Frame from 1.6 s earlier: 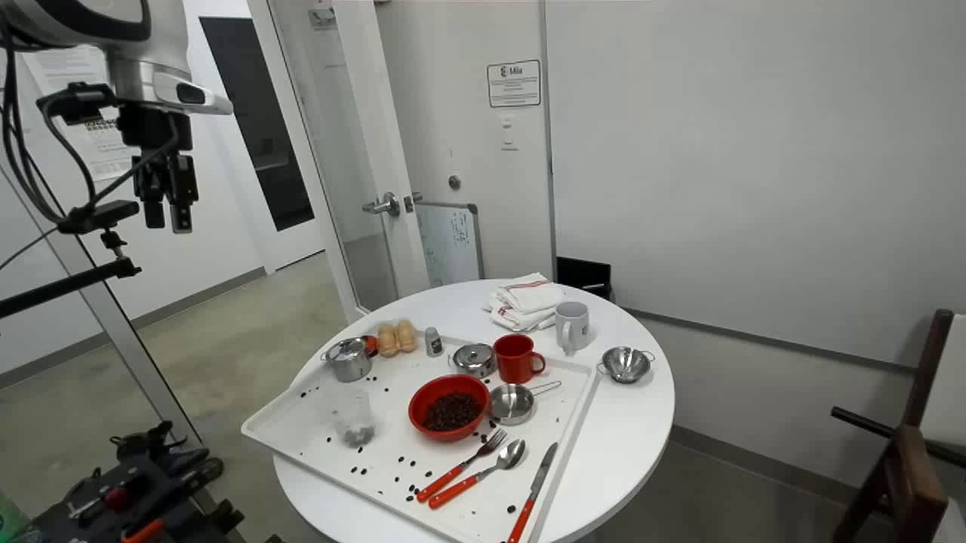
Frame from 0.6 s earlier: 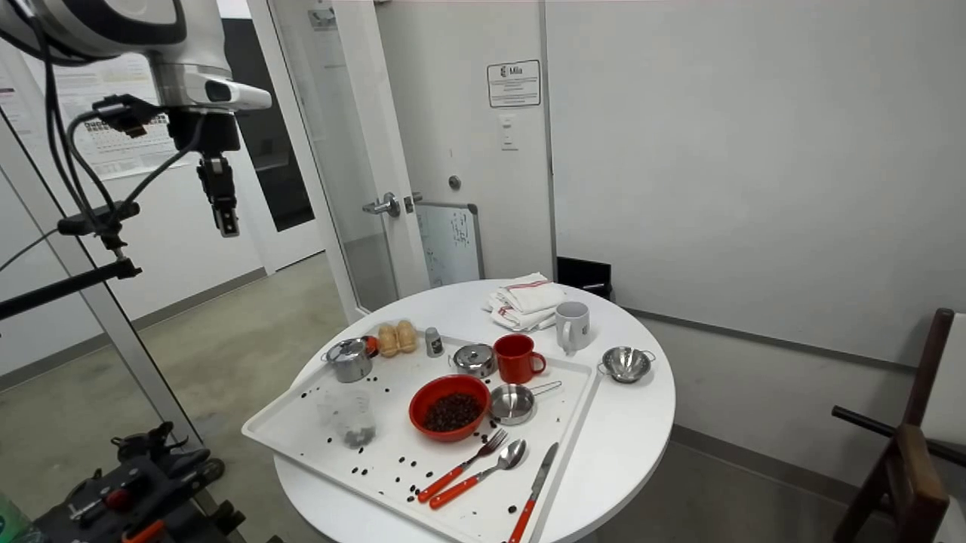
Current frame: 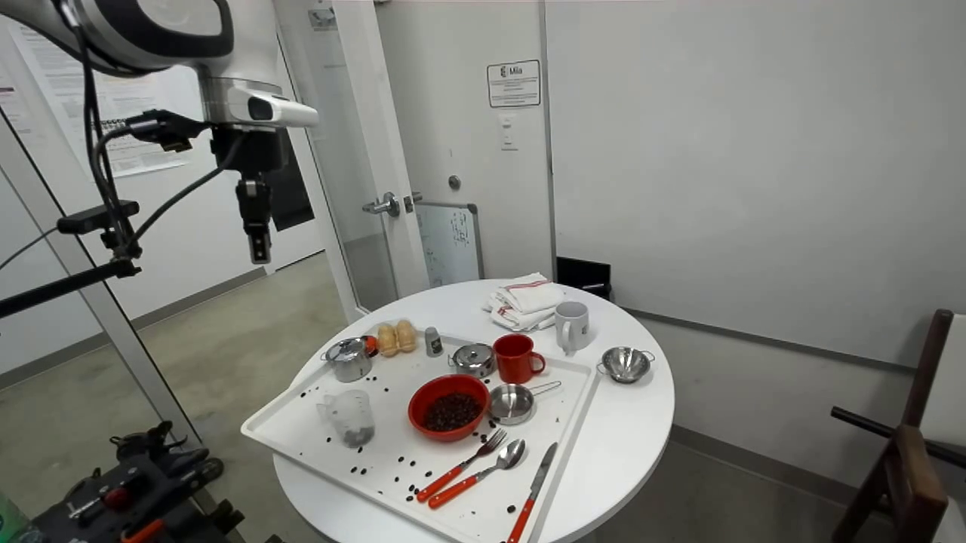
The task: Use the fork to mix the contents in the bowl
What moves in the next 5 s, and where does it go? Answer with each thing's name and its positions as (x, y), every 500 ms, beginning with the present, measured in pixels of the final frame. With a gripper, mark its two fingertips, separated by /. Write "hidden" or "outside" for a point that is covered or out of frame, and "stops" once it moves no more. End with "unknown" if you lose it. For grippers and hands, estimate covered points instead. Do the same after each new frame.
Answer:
gripper: (266, 263)/(268, 251) (270, 280)/(273, 265) (307, 297)/(311, 283) (348, 338)/(347, 323) (365, 358)/(363, 341) (385, 362)/(364, 347) (401, 398)/(373, 383) (407, 434)/(381, 415) (409, 434)/(385, 415) (431, 444)/(412, 424) (430, 468)/(405, 448)

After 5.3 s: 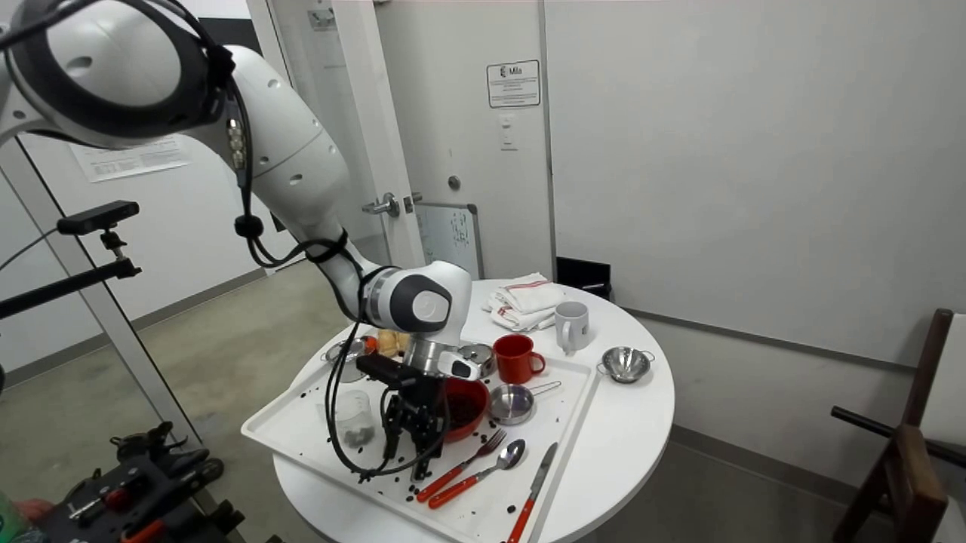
gripper: (419, 481)/(392, 460) (421, 484)/(404, 455) (439, 489)/(417, 460) (434, 484)/(416, 453) (437, 479)/(420, 448) (448, 492)/(420, 466) (458, 495)/(429, 470) (459, 494)/(430, 468) (448, 473)/(418, 451) (450, 486)/(419, 466) (448, 498)/(425, 481)

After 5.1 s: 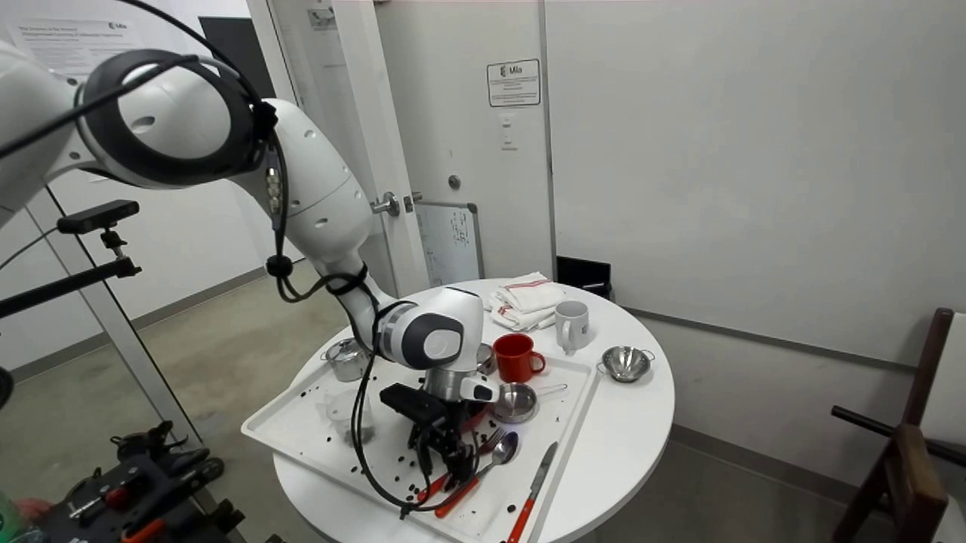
red-handled fork: (460, 466) (459, 469) (459, 471) (459, 472) (459, 472) (459, 472) (459, 472) (460, 471) (463, 460) (466, 444) (468, 427)
gripper: (448, 499)/(426, 483) (460, 499)/(430, 477) (466, 501)/(436, 477) (467, 500)/(437, 476) (461, 504)/(430, 479) (457, 514)/(423, 489) (452, 514)/(431, 500) (444, 507)/(436, 501) (439, 499)/(431, 493) (442, 481)/(435, 474) (433, 463)/(427, 455)

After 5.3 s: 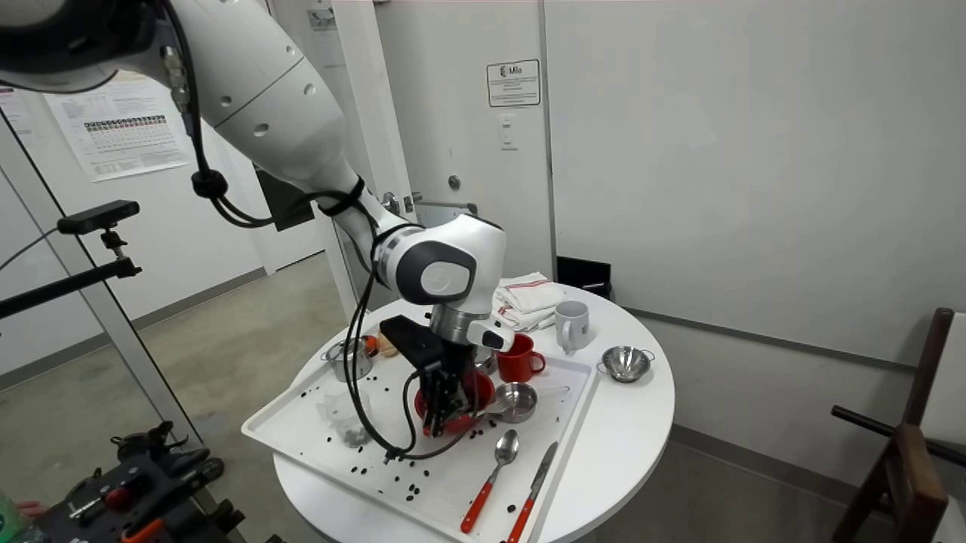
red-handled fork: (469, 418) (464, 394) (437, 379) (422, 384) (419, 392) (420, 394) (422, 396) (424, 397) (425, 402) stops
gripper: (437, 439)/(431, 432) (422, 406)/(418, 401) (402, 382)/(398, 378) (389, 383)/(384, 379) (400, 379)/(394, 377) (405, 375)/(397, 375) (401, 379)/(393, 379) (405, 383)/(397, 383) (408, 391)/(400, 391) stops

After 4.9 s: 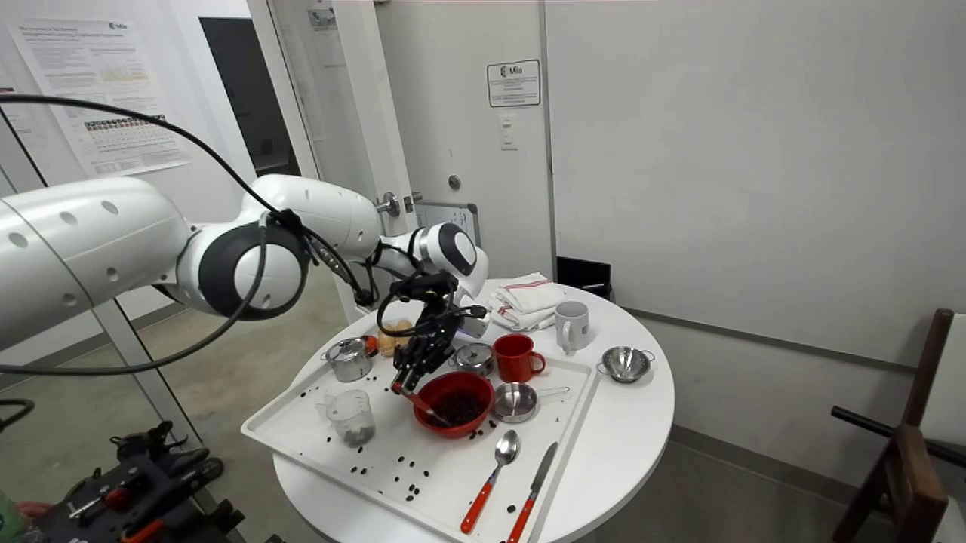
red-handled fork: (424, 406) (418, 404) (413, 402) (411, 404) (408, 413) (402, 419) (397, 416) (396, 411) (397, 408) (381, 400) (379, 400)
gripper: (406, 393)/(397, 394) (399, 390)/(391, 390) (395, 387)/(387, 387) (394, 386)/(386, 387) (390, 399)/(382, 398) (385, 405)/(378, 404) (379, 401)/(371, 400) (379, 392)/(371, 390) (379, 389)/(371, 387) (364, 379)/(356, 377) (358, 377)/(351, 376)

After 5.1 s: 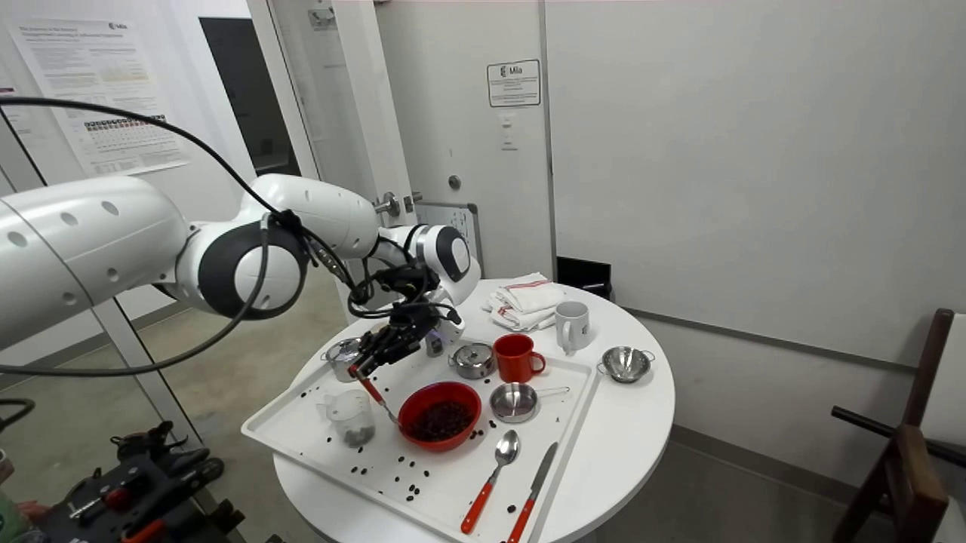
red-handled fork: (379, 400) (403, 397) (423, 398) (417, 406) (405, 414) (382, 406) (388, 407) (395, 412) (380, 413) stops
red bowl of dark beans: (439, 416) (439, 416) (446, 411) (440, 413) (429, 417) (408, 418) stops
gripper: (359, 378)/(352, 377) (378, 385)/(373, 382) (398, 392)/(394, 388) (403, 405)/(398, 401) (377, 409)/(372, 405) (353, 395)/(347, 393) (361, 395)/(356, 393) (376, 404)/(371, 400) (359, 401)/(354, 399) (345, 396)/(339, 395) (351, 394)/(344, 393)

